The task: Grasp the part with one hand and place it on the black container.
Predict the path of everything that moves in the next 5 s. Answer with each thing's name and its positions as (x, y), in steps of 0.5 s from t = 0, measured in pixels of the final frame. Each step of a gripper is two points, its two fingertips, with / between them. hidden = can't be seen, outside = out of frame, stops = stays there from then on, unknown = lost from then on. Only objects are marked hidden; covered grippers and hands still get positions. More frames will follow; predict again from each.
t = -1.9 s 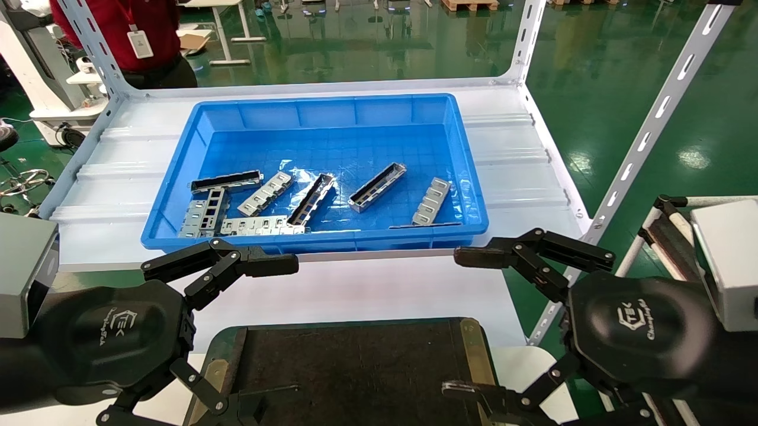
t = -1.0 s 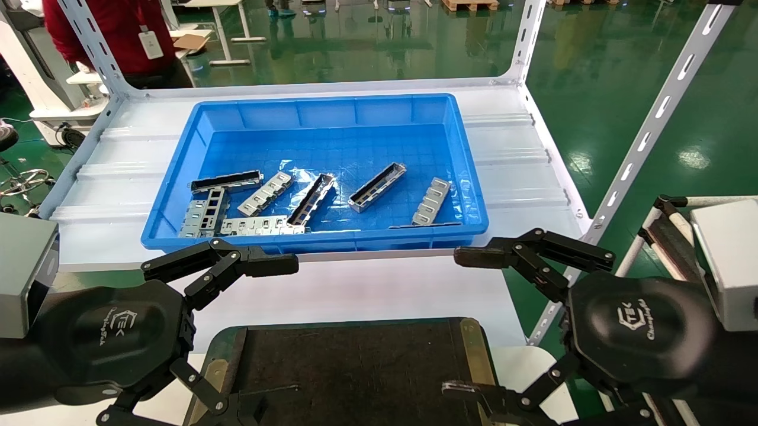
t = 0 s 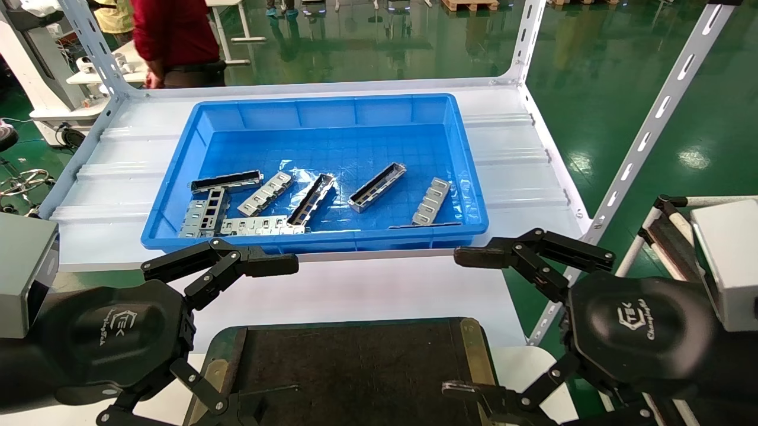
silver metal bracket: (378, 187) (378, 187) (378, 187) (378, 187) (378, 187) (378, 187) (378, 187) (378, 187) (377, 187) (384, 164) (403, 146)
robot's left gripper: (273, 370)/(273, 266) (284, 342)/(279, 247) (327, 260)/(308, 194) (368, 183)/(339, 140) (385, 156)/(353, 125) (387, 172)/(356, 144) (385, 189)/(355, 164) (382, 194)/(358, 175) (373, 192)/(361, 183) (375, 171)/(367, 165) (393, 144)/(385, 138)
robot's right gripper: (480, 371)/(480, 268) (480, 371)/(480, 268) (480, 371)/(480, 268) (480, 371)/(480, 268) (480, 371)/(480, 268) (480, 371)/(480, 268) (478, 369)/(479, 269) (470, 356)/(472, 277) (461, 332)/(462, 295) (459, 317)/(459, 308) (459, 315)/(459, 310)

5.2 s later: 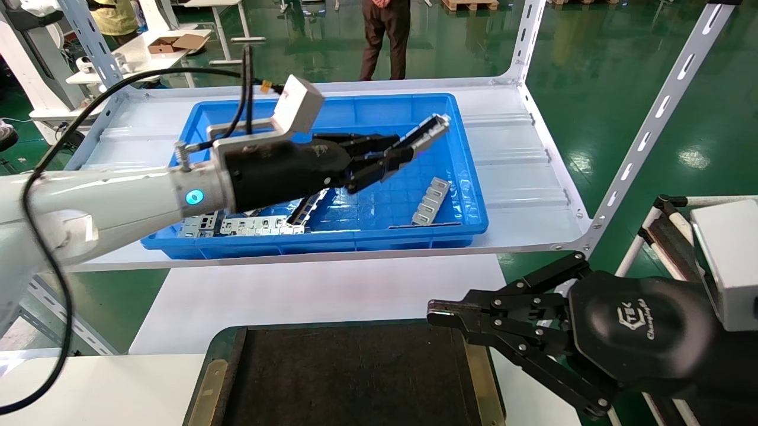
silver metal bracket: (413, 143) (425, 252) (409, 330) (392, 386) (371, 357) (365, 349) (362, 351) (362, 353) (363, 356) (364, 359) (368, 360)
robot's left gripper: (396, 154)/(389, 146) (395, 253)/(390, 242) (393, 362)/(386, 352) (384, 383)/(375, 377) (367, 359)/(357, 358) (362, 351)/(353, 352) (359, 353)/(350, 354) (358, 358)/(349, 359) (359, 361)/(351, 363) (360, 364)/(351, 365) (363, 354)/(348, 356)

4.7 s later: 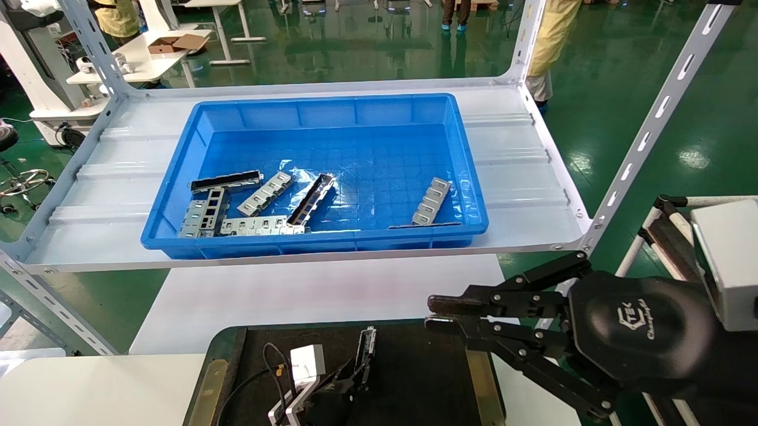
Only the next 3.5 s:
robot's left gripper: (362, 362)/(351, 364) (362, 348)/(342, 348) (341, 352)/(309, 343) (304, 374)/(272, 351) (286, 388)/(257, 354) (298, 380)/(270, 346) (320, 363)/(290, 331) unknown
robot's right gripper: (459, 316)/(459, 309) (460, 329)/(461, 297) (468, 352)/(470, 279) (478, 368)/(479, 270) stops

